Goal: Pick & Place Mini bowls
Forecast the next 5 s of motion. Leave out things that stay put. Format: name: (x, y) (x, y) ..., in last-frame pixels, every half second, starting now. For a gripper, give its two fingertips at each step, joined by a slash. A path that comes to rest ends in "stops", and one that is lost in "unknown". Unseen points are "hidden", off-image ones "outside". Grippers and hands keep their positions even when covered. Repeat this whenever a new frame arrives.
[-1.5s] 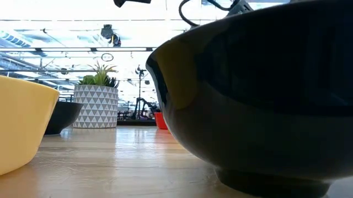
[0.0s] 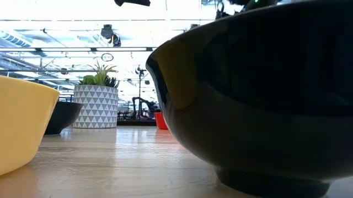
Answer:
robot's left gripper: (151, 3)/outside (145, 11)/(143, 2) (145, 11)/(143, 2) (144, 15)/(143, 5) (154, 56)/(154, 55) (167, 94)/(167, 98) (173, 107)/(174, 110) (171, 124)/(171, 126) (180, 124)/(180, 124) (219, 97)/(219, 97) (218, 110)/(219, 110)
robot's right gripper: (215, 56)/(215, 56) (211, 70)/(211, 70) (210, 71)/(212, 71) (210, 51)/(214, 52) (213, 26)/(214, 28) (216, 23)/(216, 26) (218, 25)/(218, 28) (219, 26)/(218, 29) (219, 25)/(218, 29) (218, 24)/(218, 29) (221, 14)/(220, 20)

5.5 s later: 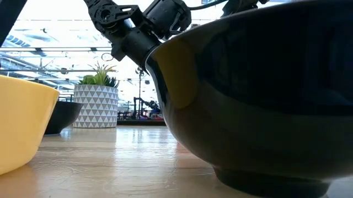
robot's left gripper: (218, 110)/(220, 110) (196, 58)/(198, 49) (167, 4)/outside outside outside (158, 1)/outside (158, 1)/outside (158, 1)/outside (158, 2)/outside (153, 9)/outside (152, 10)/outside
robot's right gripper: (222, 12)/(221, 18) (230, 27)/(227, 33) (240, 96)/(233, 94) (226, 111)/(219, 107) (230, 136)/(225, 132) (223, 99)/(223, 99) (225, 35)/(225, 35) (242, 37)/(242, 37) (257, 58)/(257, 58) (258, 71)/(258, 71) (260, 73)/(260, 73)

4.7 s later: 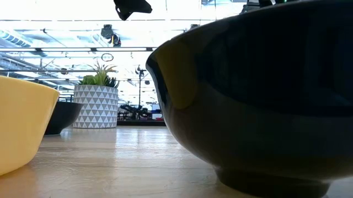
black mini bowl: (51, 118) (51, 118) (51, 118) (51, 118) (51, 118) (51, 118) (51, 118) (53, 118) (67, 115) (120, 105) (168, 107)
robot's left gripper: (152, 10)/outside (152, 10)/outside (152, 10)/outside (152, 10)/outside (121, 27)/(115, 9) (85, 72)/(86, 63) (63, 91)/(72, 85) (68, 112)/(73, 113) (76, 114)/(77, 114) (143, 85)/(143, 84) (188, 97)/(189, 97)
robot's right gripper: (259, 73)/(259, 73) (260, 73)/(260, 73) (263, 74)/(263, 74) (256, 70)/(260, 69) (248, 47)/(250, 48) (244, 31)/(245, 32) (238, 23)/(238, 25) (235, 19)/(235, 21) (235, 19)/(235, 21) (235, 19)/(235, 21) (230, 30)/(230, 32)

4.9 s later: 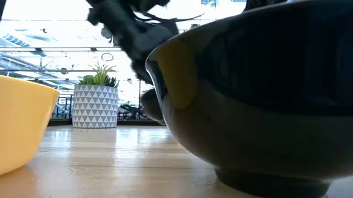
robot's left gripper: (179, 94)/(179, 94) (207, 102)/(207, 102) (203, 103)/(204, 104) (205, 82)/(209, 79) (180, 8)/outside outside outside outside outside outside outside
robot's right gripper: (231, 28)/(231, 30) (235, 42)/(234, 44) (239, 53)/(238, 55) (244, 60)/(241, 62) (241, 83)/(234, 82) (223, 113)/(215, 106) (216, 120)/(216, 119) (220, 63)/(220, 63) (231, 33)/(231, 33) (249, 46)/(249, 46) (254, 52)/(254, 52)

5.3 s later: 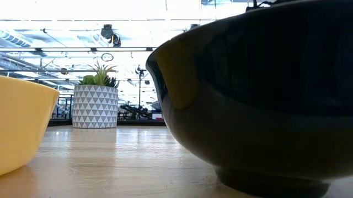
robot's left gripper: outside outside outside outside (89, 21)/(86, 1) outside outside outside outside (56, 115)/(56, 115) (135, 102)/(136, 102)
robot's right gripper: (253, 59)/(253, 59) (250, 61)/(250, 61) (250, 61)/(251, 61) (244, 58)/(246, 57) (241, 49)/(242, 49) (239, 43)/(239, 43) (236, 38)/(235, 38) (235, 37)/(235, 38) (235, 37)/(235, 38) (235, 37)/(235, 38) (231, 33)/(231, 34)

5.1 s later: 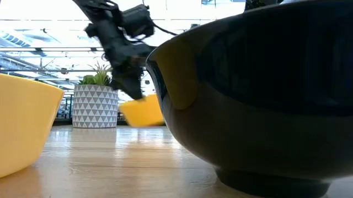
yellow mini bowl: (147, 111) (159, 120) (162, 122) (162, 122) (162, 122) (162, 122) (162, 122) (162, 122) (167, 115) hidden hidden
robot's left gripper: (143, 103)/(143, 103) (159, 111)/(159, 111) (160, 109)/(160, 109) (152, 98)/(155, 96) (146, 46)/(148, 41) outside outside outside outside stops
robot's right gripper: (231, 33)/(231, 34) (232, 34)/(233, 36) (233, 34)/(233, 36) (233, 33)/(233, 35) (226, 41)/(224, 43) (214, 80)/(211, 80) (189, 94)/(183, 91) (173, 124)/(169, 118) (172, 123)/(172, 123) (183, 40)/(183, 40) (208, 49)/(208, 49)

